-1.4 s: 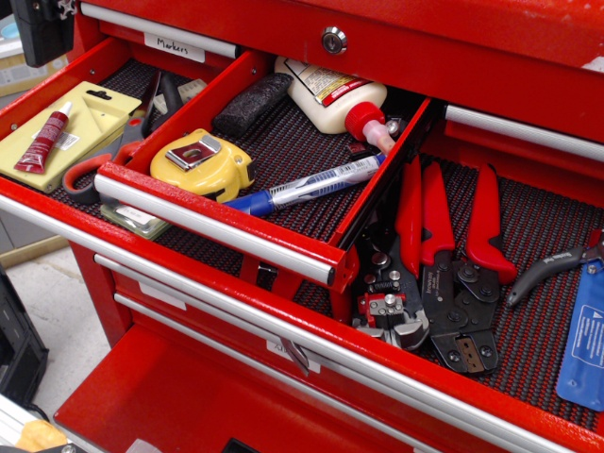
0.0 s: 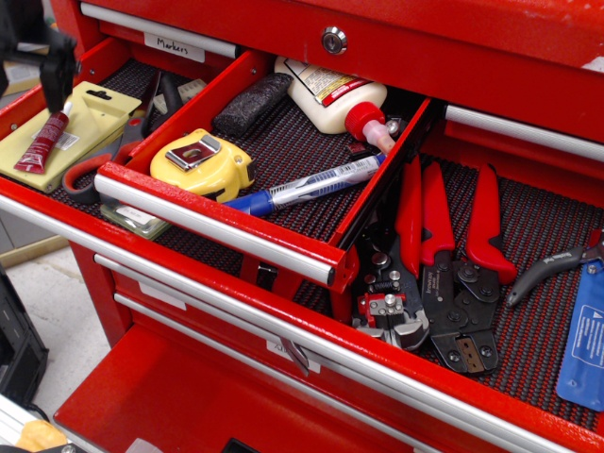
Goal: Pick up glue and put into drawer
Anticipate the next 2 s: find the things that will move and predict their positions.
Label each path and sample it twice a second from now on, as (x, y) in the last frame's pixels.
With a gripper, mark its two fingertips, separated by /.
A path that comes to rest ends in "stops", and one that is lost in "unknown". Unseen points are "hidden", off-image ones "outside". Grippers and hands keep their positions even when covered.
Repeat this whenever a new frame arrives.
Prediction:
small dark red glue tube: (43, 141) (43, 141) (45, 125) (130, 55) (214, 53)
black robot gripper: (0, 97)/(57, 110) (15, 135)/(70, 143) (33, 132)/(57, 141) (120, 63)/(141, 70) (202, 60)/(223, 68)

